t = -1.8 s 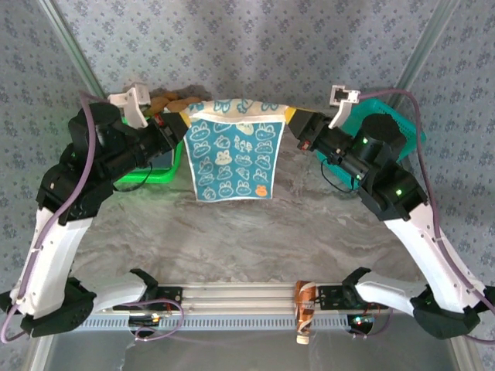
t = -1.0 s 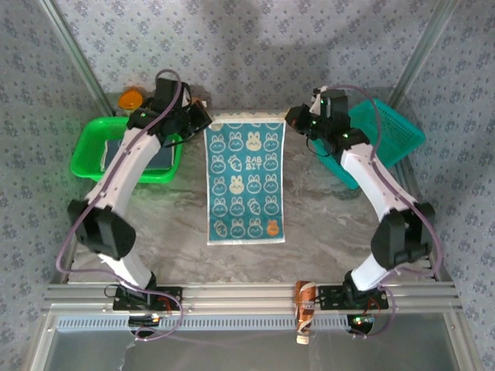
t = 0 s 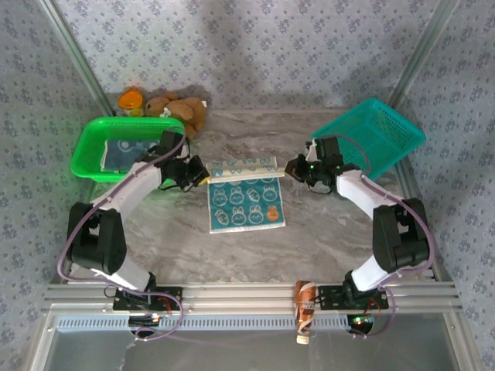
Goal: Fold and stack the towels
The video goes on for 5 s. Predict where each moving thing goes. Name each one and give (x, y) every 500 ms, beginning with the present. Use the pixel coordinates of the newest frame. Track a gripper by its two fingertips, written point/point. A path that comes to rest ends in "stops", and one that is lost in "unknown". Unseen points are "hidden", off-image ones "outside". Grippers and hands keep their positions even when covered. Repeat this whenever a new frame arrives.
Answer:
teal and cream rabbit towel: (246, 195) (245, 197) (245, 201) (245, 203) (244, 204) (244, 206) (243, 206) (243, 207) (243, 207) (243, 207) (241, 214)
robot's left gripper: (207, 178)/(207, 178) (209, 204)/(209, 204) (210, 216)/(210, 216) (210, 217)/(210, 217) (210, 208)/(210, 207) (210, 222)/(210, 222) (212, 234)/(212, 234) (212, 237)/(213, 237) (205, 244)/(216, 235) (210, 219)/(218, 214) (215, 229)/(220, 227)
robot's right gripper: (285, 170)/(285, 170) (284, 192)/(285, 192) (285, 202)/(285, 202) (285, 207)/(285, 207) (285, 196)/(285, 196) (285, 203)/(286, 203) (285, 214)/(285, 214) (285, 221)/(285, 221) (281, 222)/(291, 224) (270, 213)/(276, 213) (267, 226)/(272, 226)

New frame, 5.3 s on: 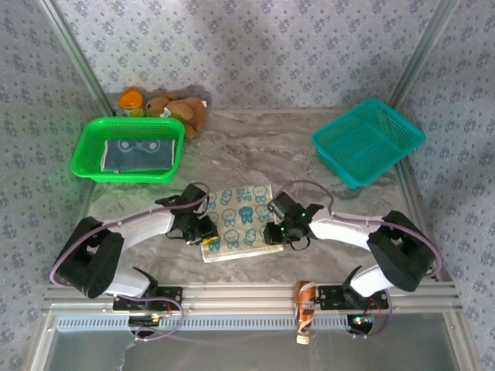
teal and cream rabbit towel: (240, 223) (239, 224) (239, 224) (240, 223) (240, 223) (240, 223) (242, 222) (246, 218) stops
robot's left gripper: (210, 239)/(215, 237) (209, 204)/(209, 204) (204, 199)/(204, 199) (204, 200)/(204, 200) (198, 193)/(203, 191) (198, 197)/(205, 195) (202, 196)/(202, 196) (209, 182)/(209, 182) (211, 180)/(211, 180) (203, 211)/(219, 210) (203, 218)/(215, 215)
robot's right gripper: (267, 239)/(273, 238) (263, 204)/(267, 204) (264, 184)/(266, 184) (265, 186)/(269, 186) (265, 181)/(273, 181) (265, 183)/(273, 184) (268, 183)/(269, 183) (278, 172)/(279, 172) (287, 181)/(287, 181) (282, 212)/(294, 210) (283, 212)/(292, 212)

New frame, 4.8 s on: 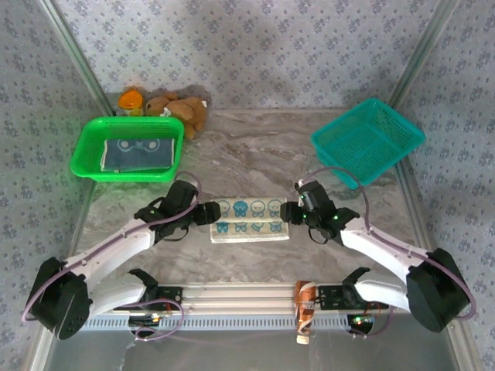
robot's left gripper: (199, 214)/(217, 211) (205, 217)/(214, 214) (212, 217)/(212, 217) (211, 209)/(211, 209) (209, 217)/(209, 216) (208, 236)/(208, 236) (208, 243)/(211, 242) (205, 233)/(219, 229) (210, 229)/(224, 225) (214, 230)/(228, 226) (215, 229)/(229, 224)
robot's right gripper: (283, 209)/(295, 209) (283, 212)/(291, 212) (285, 215)/(286, 215) (286, 208)/(286, 208) (288, 211)/(289, 211) (289, 229)/(289, 229) (287, 233)/(291, 234) (284, 226)/(294, 227) (281, 225)/(290, 225) stops

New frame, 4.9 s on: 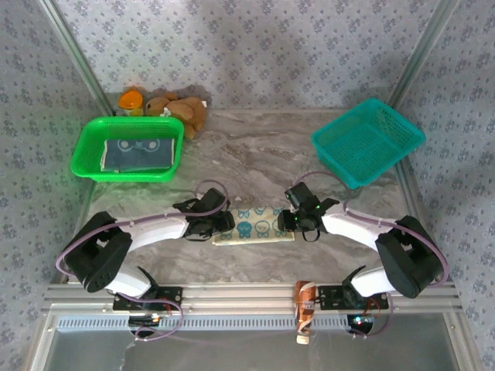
teal and cream rabbit towel: (253, 226) (253, 226) (249, 225) (227, 222) (194, 198) (181, 175) (168, 152) (160, 139) (158, 139) (152, 142) (136, 152)
robot's left gripper: (215, 228)/(229, 224) (215, 229)/(226, 225) (219, 226)/(220, 226) (204, 211)/(204, 211) (180, 173)/(180, 173) (149, 139)/(150, 139) (135, 112)/(135, 113) (154, 109)/(155, 109) (159, 113)/(159, 113) (131, 117)/(132, 117) (105, 130)/(125, 123)
robot's right gripper: (281, 224)/(291, 224) (281, 223)/(291, 223) (278, 219)/(297, 219) (279, 211)/(304, 213) (279, 200)/(305, 202) (279, 196)/(305, 197) stops

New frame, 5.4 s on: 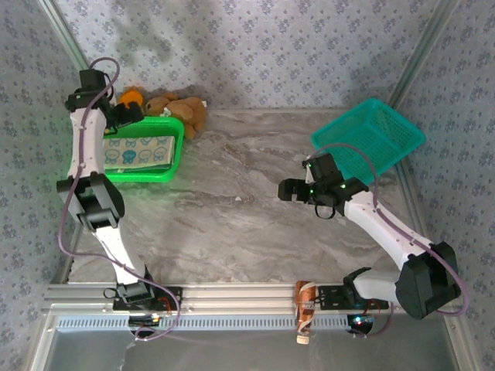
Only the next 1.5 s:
robot's left gripper: (111, 128)/(137, 118) (133, 172)/(162, 162) (124, 208)/(153, 198) (135, 188)/(161, 183)
robot's right gripper: (283, 192)/(308, 195) (313, 181)/(342, 186) (335, 191)/(363, 195) (330, 182)/(357, 183)

